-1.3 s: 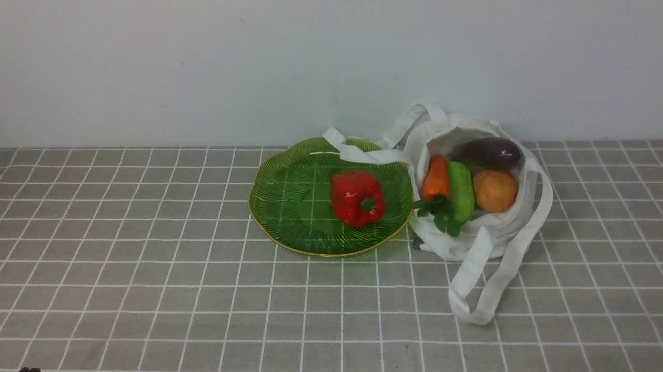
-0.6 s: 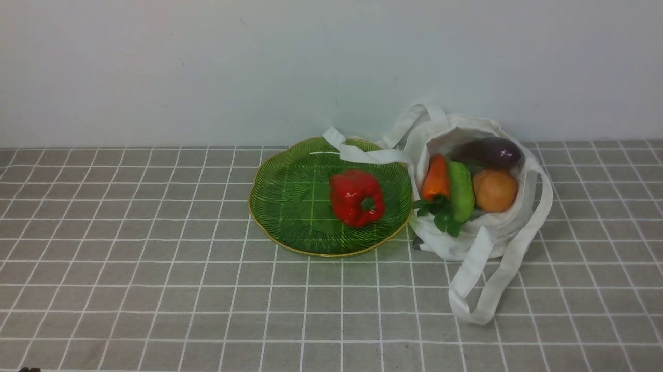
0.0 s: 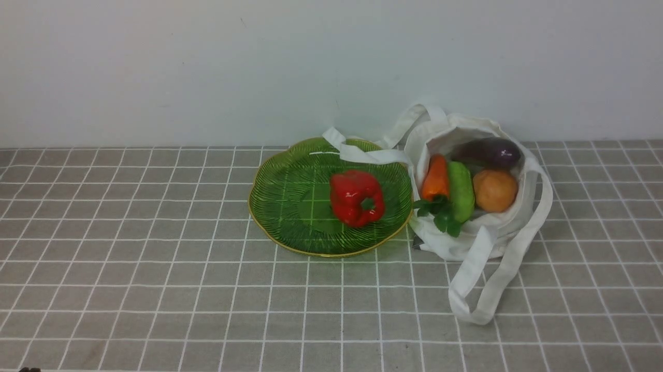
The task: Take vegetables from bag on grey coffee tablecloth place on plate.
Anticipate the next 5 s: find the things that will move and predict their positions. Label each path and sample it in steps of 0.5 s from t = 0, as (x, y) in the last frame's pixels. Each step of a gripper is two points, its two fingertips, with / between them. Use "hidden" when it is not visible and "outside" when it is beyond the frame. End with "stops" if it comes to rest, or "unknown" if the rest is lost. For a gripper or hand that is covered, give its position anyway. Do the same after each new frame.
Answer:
purple eggplant: (489, 153) (489, 153) (489, 153) (489, 153) (490, 154) (494, 147) (498, 142) (497, 150) (496, 157) stops
robot's right gripper: outside outside outside (567, 205)/(574, 206) (493, 153)/(530, 154) (487, 160)/(516, 159) (492, 148)/(519, 147) (488, 160)/(518, 159) (486, 143)/(532, 140) (479, 161)/(519, 161) (492, 173)/(517, 171)

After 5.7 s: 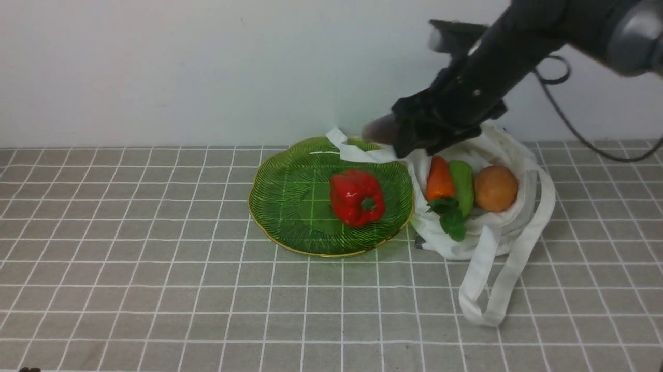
purple eggplant: (399, 128) (339, 174) (311, 200) (318, 205) stops
robot's right gripper: (400, 151)/(424, 150) (337, 188)/(361, 179) (341, 164)/(385, 144) outside outside outside outside outside outside outside outside

